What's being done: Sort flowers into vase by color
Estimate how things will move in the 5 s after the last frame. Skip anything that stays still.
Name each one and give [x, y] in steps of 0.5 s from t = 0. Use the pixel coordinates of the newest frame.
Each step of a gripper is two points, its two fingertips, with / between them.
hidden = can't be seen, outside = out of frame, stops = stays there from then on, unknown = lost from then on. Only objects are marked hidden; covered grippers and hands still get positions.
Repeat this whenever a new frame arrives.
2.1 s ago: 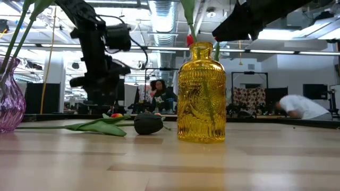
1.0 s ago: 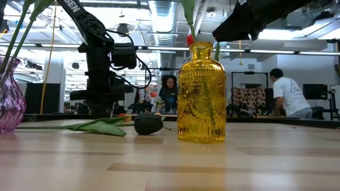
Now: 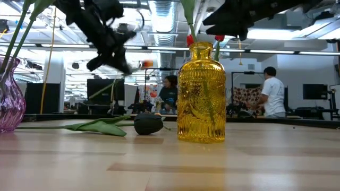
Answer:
orange tulip: [124, 76] [147, 41] [155, 25] [158, 17] [159, 12] [160, 12] [165, 3] hidden [222, 6] [213, 8] [206, 8]
robot's left gripper: [129, 74]/[129, 74] [150, 36]/[150, 36] [158, 18]/[158, 18] [160, 6]/[160, 6] outside outside outside outside outside stops
robot's right gripper: [204, 24]/[207, 33] [197, 13]/[198, 24] outside/[194, 8] [171, 0]/[173, 10] [157, 5]/[159, 14] [158, 6]/[159, 9] [163, 1]/[163, 2] outside outside outside outside

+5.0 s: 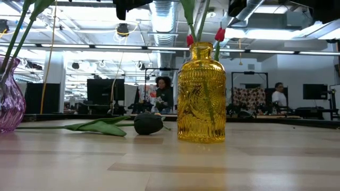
orange tulip: [206, 8] [210, 8] [214, 9] [211, 13] [211, 15] [213, 21] [217, 26] [217, 29] stops
robot's left gripper: outside outside outside [152, 2]/outside [152, 4]/outside [152, 4]/outside [152, 4]/outside [151, 9]/[152, 1] [150, 12]/[152, 4] [150, 44]/[154, 38] [162, 69]/[167, 66]
robot's right gripper: outside outside outside outside/[204, 2] outside/[202, 6] [213, 5]/[202, 25] [223, 19]/[212, 37] [224, 37]/[215, 53] [221, 53]/[217, 63] [213, 62]/[213, 70] [213, 65]/[213, 72]

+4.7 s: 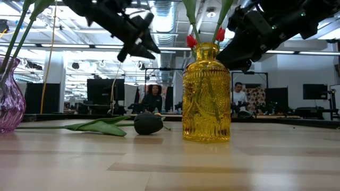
orange tulip: [161, 120] [161, 120] [161, 120] [161, 120] [161, 120] [161, 120] [161, 121] [162, 122] [162, 121] [163, 118] [163, 110]
robot's left gripper: [155, 57]/[159, 53] [162, 80]/[167, 77] [160, 102]/[167, 99] [155, 106]/[162, 104] [156, 106]/[164, 104] [156, 110]/[164, 108] [157, 117]/[164, 115] [159, 125]/[166, 123] [160, 124]/[163, 124] [162, 124]/[162, 124] [162, 111]/[162, 111]

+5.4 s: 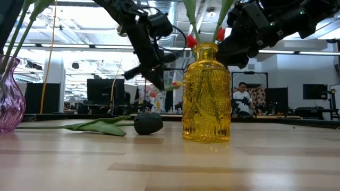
orange tulip: [164, 90] [168, 58] [177, 48] [175, 41] [181, 26] [188, 25] [191, 24] [191, 24] [186, 29] [190, 19] [197, 5]
robot's left gripper: [163, 89]/[163, 89] [168, 56]/[168, 56] [178, 45]/[178, 45] [176, 40]/[176, 40] [184, 23]/[184, 23] [194, 17]/[194, 17] [197, 16]/[197, 16] [197, 16]/[197, 16] [193, 18]/[196, 13] [169, 2]/outside outside
robot's right gripper: [209, 57]/[209, 66] [201, 44]/[202, 54] [196, 38]/[199, 48] [196, 35]/[199, 45] [195, 19]/[196, 31] [196, 5]/[195, 19] [195, 9]/[195, 19] [195, 13]/[195, 16] [195, 8]/[194, 11] outside outside

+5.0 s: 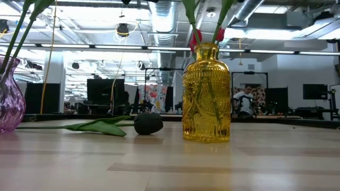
orange tulip: [217, 29] [217, 29] [217, 29] [217, 29] [216, 29] [216, 29] [206, 30] [197, 30] stops
orange tulip: [197, 5] hidden hidden hidden [199, 3] [215, 8] [208, 9] [202, 10] [201, 12] [199, 15] [197, 17]
yellow glass vase: [207, 97] [207, 97] [207, 97] [207, 97] [207, 97] [207, 97] [194, 96] [185, 96] stops
leafy green tulip stem: [196, 32] [196, 32] [196, 32] [196, 32] [196, 32] [196, 32] [184, 32] [175, 33] stops

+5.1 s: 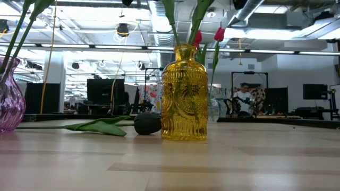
orange tulip: [197, 18] [195, 23] [193, 28] stops
black tulip: [104, 126] [104, 126] [104, 126] [104, 126] [104, 126] [104, 126] [104, 126] [104, 126] [103, 126] [107, 122] [111, 117]
robot's left gripper: outside [149, 1]/outside [127, 18]/[125, 11] [130, 49]/[128, 41] [127, 77]/[124, 70] [114, 96]/[108, 88] [90, 117]/[81, 111] [89, 123]/[78, 119] [89, 125]/[77, 123] [88, 132]/[78, 131] [88, 128]/[87, 128]
robot's right gripper: outside outside outside/[244, 6] [247, 5]/[239, 15] stops

